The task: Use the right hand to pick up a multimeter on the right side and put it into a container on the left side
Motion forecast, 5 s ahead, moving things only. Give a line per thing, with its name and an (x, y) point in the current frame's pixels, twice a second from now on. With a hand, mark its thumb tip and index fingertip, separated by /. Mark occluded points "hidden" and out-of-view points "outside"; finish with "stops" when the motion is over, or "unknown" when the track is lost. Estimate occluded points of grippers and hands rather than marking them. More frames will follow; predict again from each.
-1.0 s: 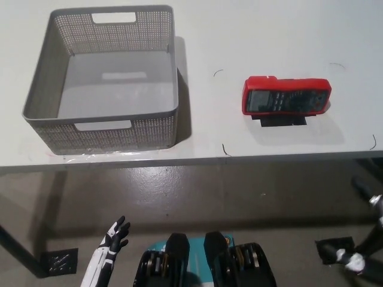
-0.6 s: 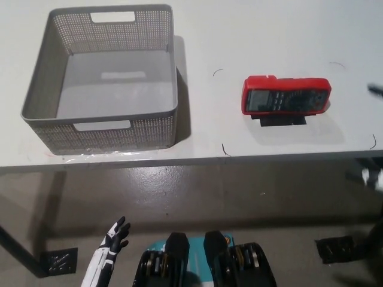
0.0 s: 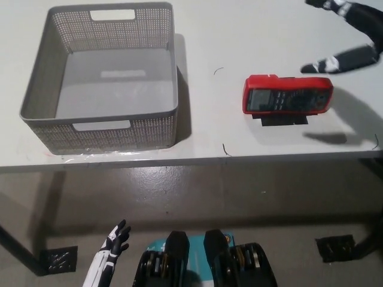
red multimeter: (288, 95) (288, 95) (288, 95) (288, 95) (287, 94) (287, 92) (296, 83) (314, 74) (283, 34) (208, 9) (127, 25)
left robot hand: (128, 245)/(124, 220) (128, 245)/(124, 221) (131, 245)/(129, 221) (135, 245)/(133, 220) (141, 243)/(139, 218) (147, 238)/(146, 214) (148, 235)/(148, 211) (148, 236)/(147, 211) (147, 239)/(146, 214) (147, 244)/(146, 219) (148, 248)/(148, 223)
right robot hand: (301, 70)/(306, 2) (278, 59)/(285, 17) (274, 68)/(285, 33) (276, 90)/(287, 55) (281, 111)/(290, 75) (284, 103)/(292, 72) (291, 91)/(303, 69) (309, 77)/(328, 68) (281, 34)/(299, 40) (210, 7)/(224, 14) (126, 20)/(147, 27)

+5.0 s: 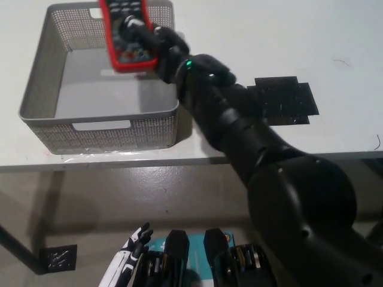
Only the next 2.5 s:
red multimeter: (127, 25) (108, 48) (108, 82) stops
left robot hand: (148, 248)/(148, 223) (153, 243)/(154, 219) (159, 242)/(160, 218) (160, 241)/(161, 217) (158, 243)/(160, 219) (157, 247)/(159, 223)
right robot hand: (126, 20)/(147, 27) (104, 47)/(127, 39) (96, 40)/(122, 22) (98, 35)/(123, 13) outside (288, 90)/(297, 52)

